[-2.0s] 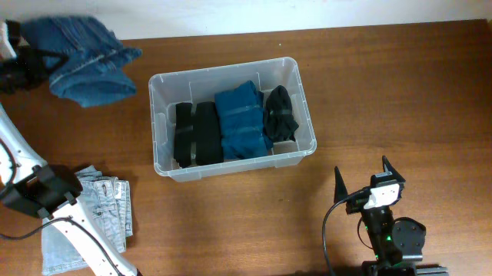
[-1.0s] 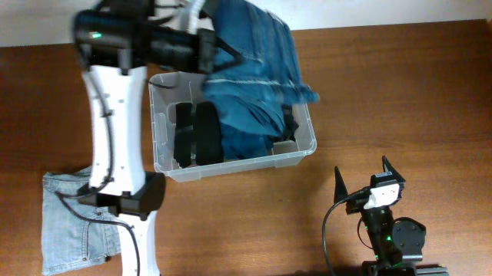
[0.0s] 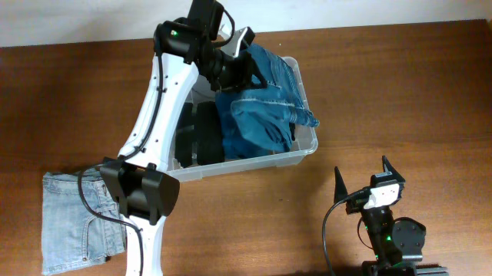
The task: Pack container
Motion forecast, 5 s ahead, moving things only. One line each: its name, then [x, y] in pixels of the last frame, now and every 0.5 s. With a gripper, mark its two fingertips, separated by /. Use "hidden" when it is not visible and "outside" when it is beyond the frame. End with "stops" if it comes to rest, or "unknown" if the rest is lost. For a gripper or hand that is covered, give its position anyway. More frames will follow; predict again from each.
dark blue folded jeans: [267, 100] [262, 105] [254, 109] [249, 111] [247, 112] stops
left gripper: [267, 85]/[268, 79] [269, 91]/[270, 85] [256, 95]/[257, 88] [242, 91]/[243, 85] [234, 94]/[234, 87] [231, 101]/[233, 96] [235, 103]/[238, 98] [248, 99]/[251, 95] [261, 95]/[265, 92] [265, 90]/[270, 86] [222, 68]/[223, 52]

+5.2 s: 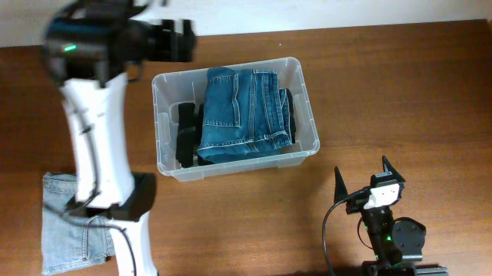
light blue folded jeans: [85, 220] [85, 220] [85, 220] [85, 220] [85, 220] [82, 211] [78, 197] [77, 189] stops
left gripper: [194, 55]/[193, 32] [139, 128]/[139, 111] [83, 200]/[86, 190] [85, 226]/[89, 214] [90, 231]/[95, 214] [90, 218]/[94, 202] [99, 186]/[99, 174] [100, 162]/[97, 151] [71, 180]/[71, 169] [49, 215]/[52, 202] [53, 226]/[55, 212]

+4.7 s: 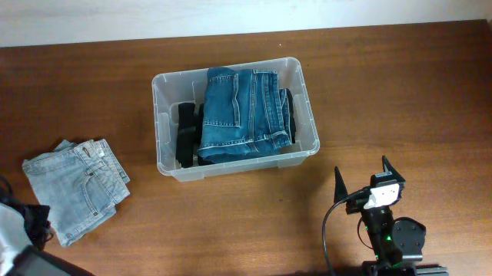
light blue folded jeans: [77, 189] [77, 189] [78, 184] [84, 166] [89, 149] [94, 135] stops
left gripper: [48, 222]/[50, 209] [56, 229]/[58, 214] [64, 225]/[61, 207] [71, 201]/[67, 190] [79, 177]/[72, 172] [85, 155]/[76, 157] [84, 143]/[77, 151] [87, 142]/[80, 150] [87, 140]/[81, 149] [86, 143]/[81, 146] [87, 150]/[82, 147]

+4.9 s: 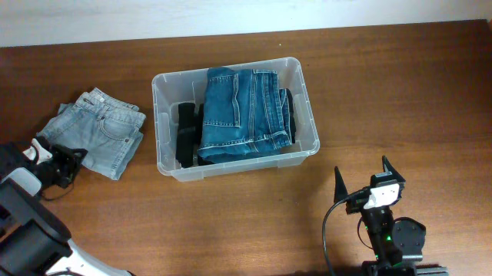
light blue folded jeans: [95, 133] [96, 131] [146, 118] [196, 104] [246, 90] [247, 106] [224, 114] [221, 116] [218, 118] stops
left gripper: [87, 151]/[82, 148] [87, 147]/[82, 145] [137, 127]/[132, 125] [187, 107]/[183, 105] [238, 87]/[233, 84] [232, 98]/[228, 94] [198, 94]/[196, 91] [186, 94]/[184, 89] [182, 71]/[177, 61] [179, 48]/[170, 33] outside

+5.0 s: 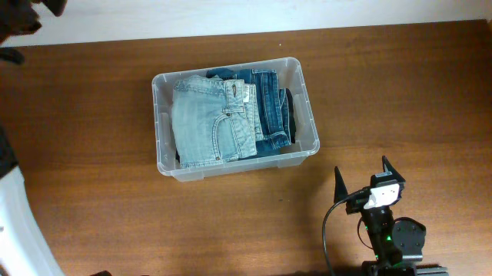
left gripper: outside outside [161, 67]/[166, 38] [185, 75]/[188, 55] [203, 95]/[207, 83] [209, 113]/[213, 106] [206, 109]/[211, 103] [219, 95]/[225, 88] [252, 108]/[259, 101] [239, 117]/[245, 113] [238, 122]/[244, 118]

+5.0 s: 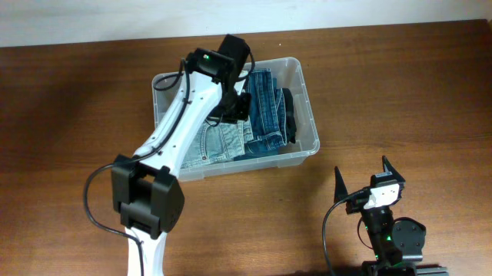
left gripper: [238, 122]/[244, 118] [228, 134]/[235, 129] [231, 146]/[238, 141] [237, 123]/[243, 119] [241, 105]/[247, 102] [245, 101]/[251, 93] [242, 101]/[247, 80] [250, 118]/[257, 96] [251, 137]/[261, 119] [239, 154]/[237, 135] [225, 173]/[200, 149]

